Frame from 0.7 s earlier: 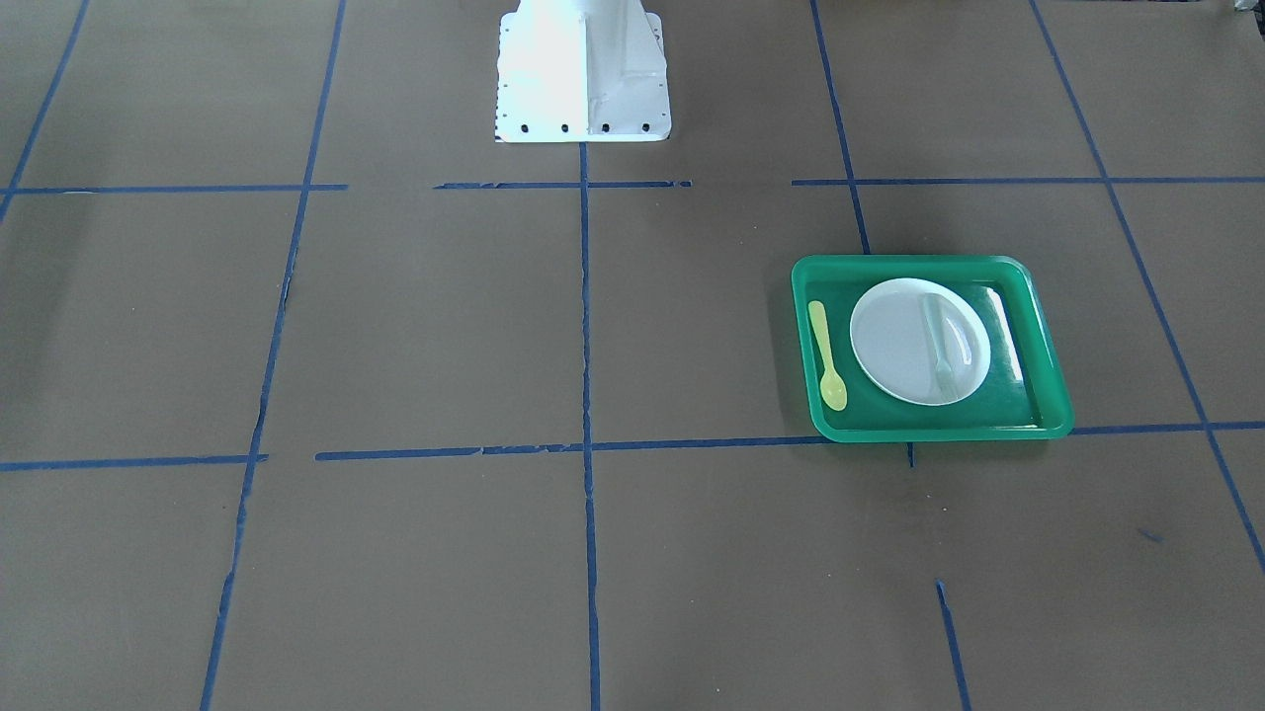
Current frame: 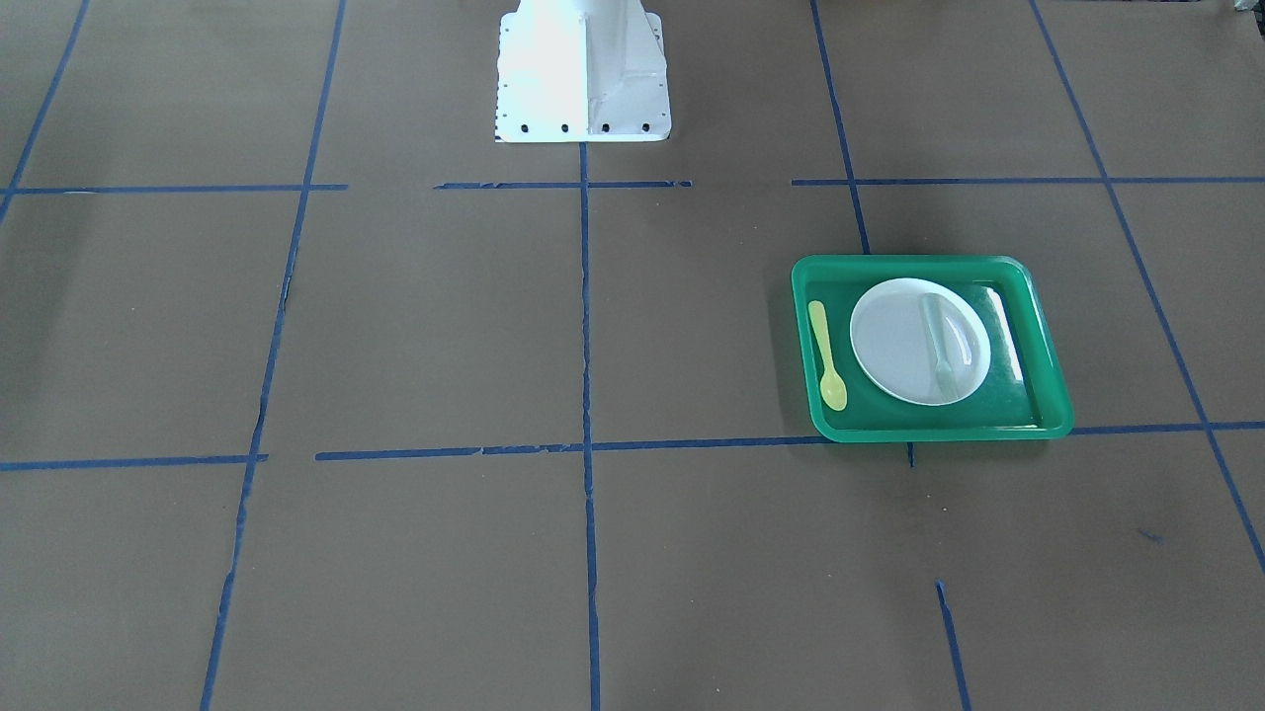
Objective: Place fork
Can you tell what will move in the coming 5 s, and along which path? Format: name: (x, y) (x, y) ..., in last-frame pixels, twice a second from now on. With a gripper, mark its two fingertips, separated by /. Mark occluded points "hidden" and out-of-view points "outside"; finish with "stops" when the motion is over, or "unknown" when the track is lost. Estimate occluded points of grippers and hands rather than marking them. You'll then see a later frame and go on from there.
pale green plastic fork: (939, 344) (939, 344) (939, 344) (939, 344) (939, 345) (938, 347) (937, 350) (948, 354) (977, 359) (1007, 364) (1025, 367)
robot's left gripper: outside outside (1116, 330)/(1050, 317) (1004, 350)/(950, 338) (971, 345)/(925, 335) (954, 343)/(919, 335) (944, 342)/(928, 339) (947, 342)/(937, 339) (1002, 352)/(990, 350) (1019, 352)/(1008, 351) (1037, 350)/(1003, 350)

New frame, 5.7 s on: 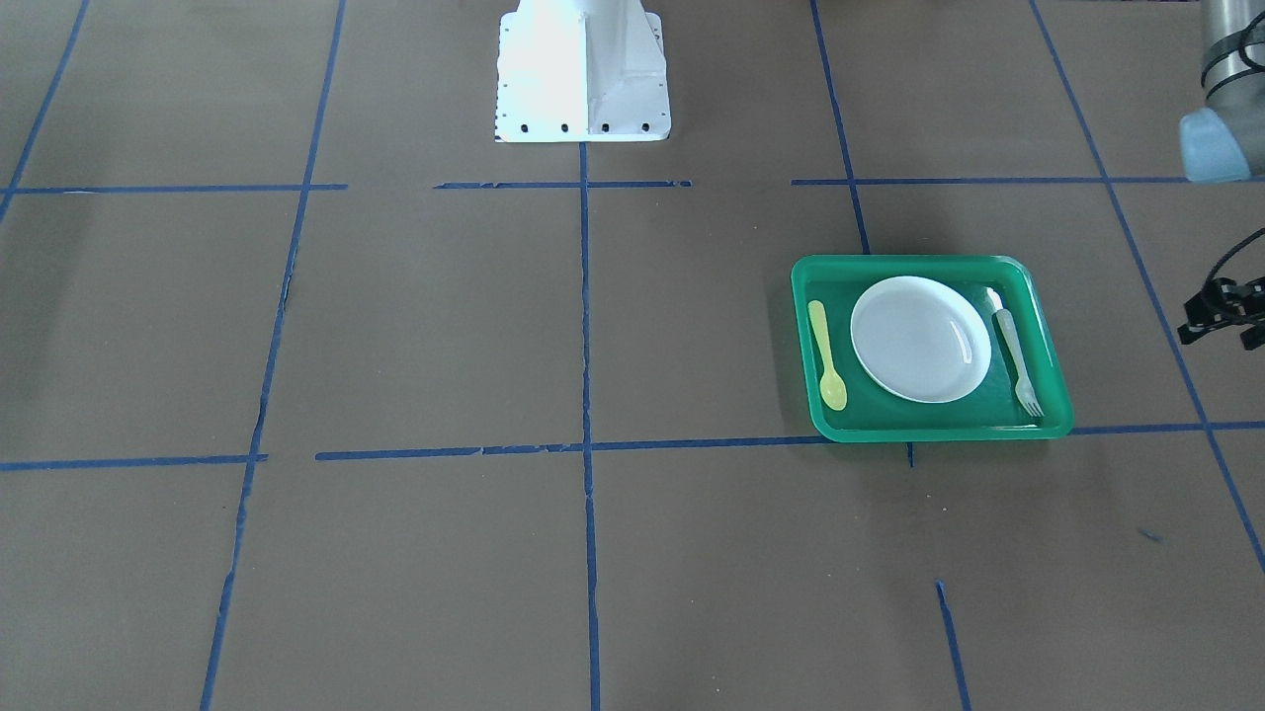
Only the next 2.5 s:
robot's left gripper: (1242, 341)/(1184, 336) outside outside outside outside outside

